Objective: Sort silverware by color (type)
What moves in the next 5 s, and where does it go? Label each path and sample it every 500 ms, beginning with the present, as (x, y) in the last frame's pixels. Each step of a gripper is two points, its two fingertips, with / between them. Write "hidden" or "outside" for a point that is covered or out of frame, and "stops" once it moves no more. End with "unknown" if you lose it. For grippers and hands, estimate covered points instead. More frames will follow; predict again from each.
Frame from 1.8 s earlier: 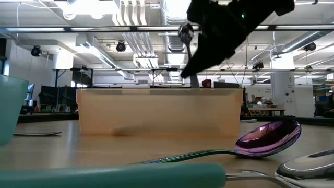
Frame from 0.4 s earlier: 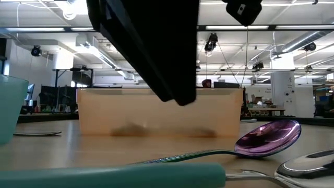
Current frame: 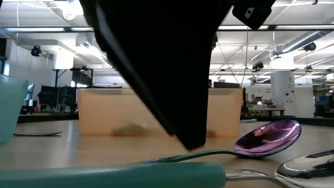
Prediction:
iridescent purple spoon: (214, 149) (214, 149) (164, 135) hidden hidden hidden hidden hidden hidden hidden hidden
robot's left gripper: (180, 132)/(197, 142) (176, 170)/(189, 183) (153, 137)/(154, 137) (108, 24)/(107, 24) outside outside outside outside outside outside outside
robot's right gripper: outside/(234, 5) outside outside outside outside/(249, 9) outside/(247, 11) (263, 12)/(255, 24) (265, 57)/(262, 61) (281, 22)/(271, 35) (287, 20)/(268, 36) (264, 29)/(236, 50)

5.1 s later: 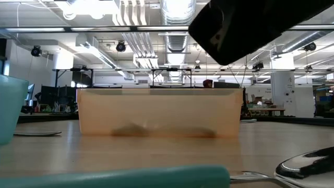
spoon with teal handle: (184, 177) (184, 177) (184, 177) (193, 120) (201, 75) hidden hidden hidden hidden hidden hidden
robot's right gripper: (259, 27)/(226, 51) (159, 106)/(137, 113) (143, 187)/(129, 169) outside (208, 62)/(204, 64) outside outside outside outside (333, 75)/(318, 74) (260, 92)/(256, 90)

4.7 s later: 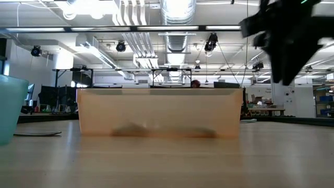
fork with gray handle: (244, 121) (244, 121) (244, 121) (244, 121) (244, 121) (232, 106) (217, 88) (200, 68) (177, 44) (171, 38) (164, 31)
robot's left gripper: outside outside outside (54, 13)/(49, 11) (57, 17)/(52, 16) (75, 10)/(73, 11) outside (102, 16)/(106, 16) (134, 67)/(138, 67) (153, 55)/(156, 51) (157, 45)/(160, 43)
robot's right gripper: (288, 84)/(280, 82) (250, 95)/(247, 93) (247, 102)/(244, 101) (246, 112)/(242, 110) (249, 120)/(246, 119) (249, 122)/(249, 121) (232, 103)/(232, 103) (203, 70)/(202, 70) (181, 51)/(181, 51) (180, 57)/(180, 57) (159, 28)/(159, 28)

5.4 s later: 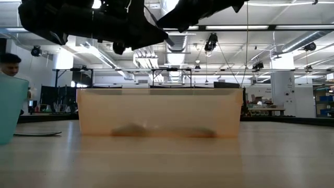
fork with gray handle: (159, 26) (159, 27) (161, 30) (159, 46) hidden hidden hidden hidden hidden hidden hidden
translucent orange bin: (160, 112) (160, 112) (160, 112) (160, 112) (148, 112) (127, 112) (107, 112) (99, 112) (99, 112) (106, 111) (149, 111)
metal fork: (32, 134) (32, 134) (32, 134) (32, 134) (29, 135) (23, 136) (18, 138) stops
robot's left gripper: (164, 39)/(167, 36) (164, 35)/(167, 32) (168, 35)/(170, 34) (171, 51)/(172, 49) (138, 82)/(139, 81) (116, 94)/(116, 90) (34, 91)/(25, 89) (94, 82)/(90, 77) (82, 101)/(76, 98) (98, 115)/(98, 115) (148, 116)/(148, 116)
robot's right gripper: (159, 25)/(158, 25) (159, 24)/(158, 24) (159, 23)/(158, 24) (183, 27)/(182, 32) (204, 35)/(203, 40) (214, 41)/(213, 45) (217, 45)/(216, 49) (217, 45)/(215, 49) (217, 46)/(216, 50) (227, 49)/(225, 52) (238, 45)/(236, 48)

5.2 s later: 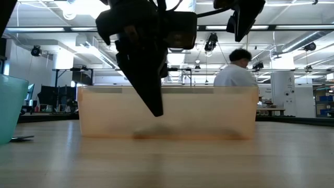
teal bin: (11, 108) (11, 108) (11, 108) (11, 108) (11, 108) (9, 105) (6, 101) stops
metal fork: (16, 138) (16, 138) (16, 138) (16, 138) (16, 138) (16, 138) (16, 138) (20, 137) (31, 132) (42, 128) (34, 74)
robot's left gripper: (160, 116)/(160, 116) (153, 102)/(153, 102) (147, 82)/(144, 81) (72, 63)/(65, 63) (16, 66)/(6, 64) outside outside outside outside outside (49, 100)/(49, 100)
robot's right gripper: (240, 37)/(239, 41) (244, 25)/(243, 29) (244, 26)/(242, 30) (243, 28)/(242, 31) (241, 31)/(240, 34) (236, 30)/(235, 33) (229, 27)/(229, 30) stops

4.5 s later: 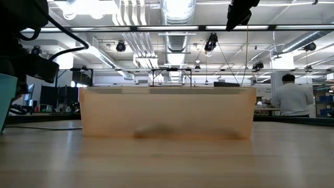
metal fork: (42, 128) (34, 74) hidden hidden hidden hidden hidden hidden hidden hidden hidden
robot's left gripper: outside (49, 100)/(49, 100) outside outside outside outside outside outside outside outside outside
robot's right gripper: (229, 27)/(229, 30) (229, 27)/(229, 30) (230, 27)/(229, 30) (230, 27)/(229, 30) (231, 28)/(230, 31) (238, 41)/(237, 44) (240, 45)/(239, 49) (251, 78)/(249, 81) (257, 91)/(256, 92) (257, 92)/(256, 93) (256, 65)/(254, 68)

